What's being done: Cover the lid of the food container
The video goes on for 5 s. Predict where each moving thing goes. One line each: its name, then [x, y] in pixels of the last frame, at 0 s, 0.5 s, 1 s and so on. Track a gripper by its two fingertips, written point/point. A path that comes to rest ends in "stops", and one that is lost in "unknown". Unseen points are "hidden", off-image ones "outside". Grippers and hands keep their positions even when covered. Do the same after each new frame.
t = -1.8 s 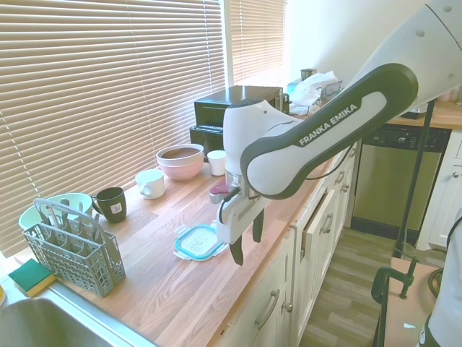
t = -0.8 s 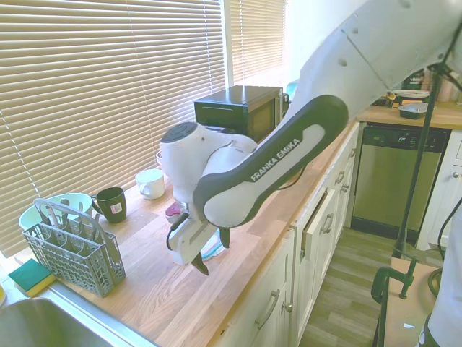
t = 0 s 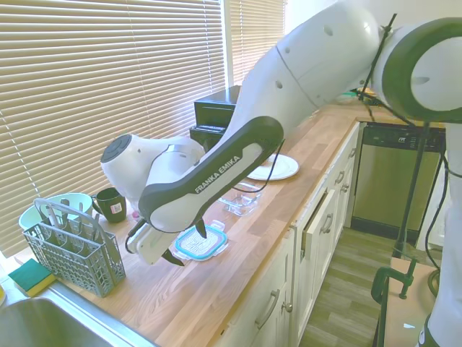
robot gripper: [183, 265]/[205, 238] [184, 267]/[204, 239] [184, 265]/[203, 237] [183, 262]/[202, 235] [185, 260]/[199, 240] [187, 257]/[196, 246] [189, 254]/[193, 252] [185, 249]/[189, 246] [181, 244]/[185, 240] [183, 233]/[187, 230] [187, 225]/[191, 221]

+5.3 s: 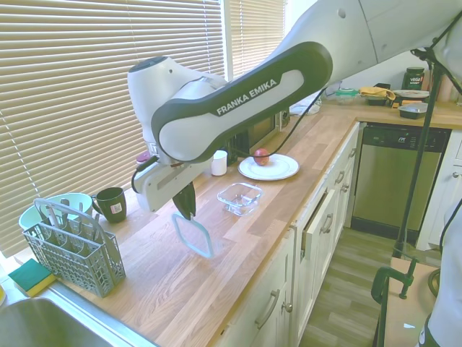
clear lid with blue rim: [193, 236] [200, 222] [208, 209] [217, 200] [226, 192] [223, 192] [229, 187] [240, 181] [236, 180] [228, 182] [225, 183]
robot gripper: [190, 220]/[194, 216] [199, 205]/[204, 201] [208, 191]/[213, 187] [218, 182]/[223, 179] [227, 173]/[232, 170] [225, 173]/[230, 170] [231, 170]/[236, 166] [241, 164]/[246, 161] [238, 163]/[242, 160] [230, 165]/[234, 163] [225, 168]/[230, 165]

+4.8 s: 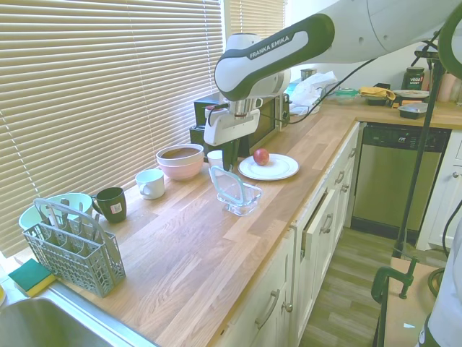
clear lid with blue rim: [227, 186] [221, 179] [217, 186] [222, 188] [227, 188] [230, 185] [234, 183] [239, 182] [244, 181] [246, 181] [245, 187]
robot gripper: [227, 171]/[232, 169] [223, 163]/[228, 161] [219, 170]/[223, 168] [225, 171]/[229, 169] [230, 171]/[235, 169] [234, 169]/[238, 167] [239, 166]/[243, 165] [245, 164]/[249, 163] [251, 162]/[255, 161] [256, 164]/[260, 163] [257, 173]/[260, 173]

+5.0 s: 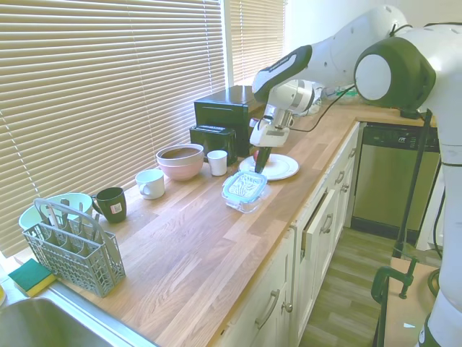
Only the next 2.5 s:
clear lid with blue rim: [245, 187] [243, 188] [237, 192] stops
glass food container: [245, 196] [243, 197] [238, 197] stops
robot gripper: [257, 173]/[260, 173] [256, 176]/[259, 175] [250, 183]/[253, 182] [248, 183]/[252, 183] [243, 181]/[251, 181] [244, 172]/[256, 171]

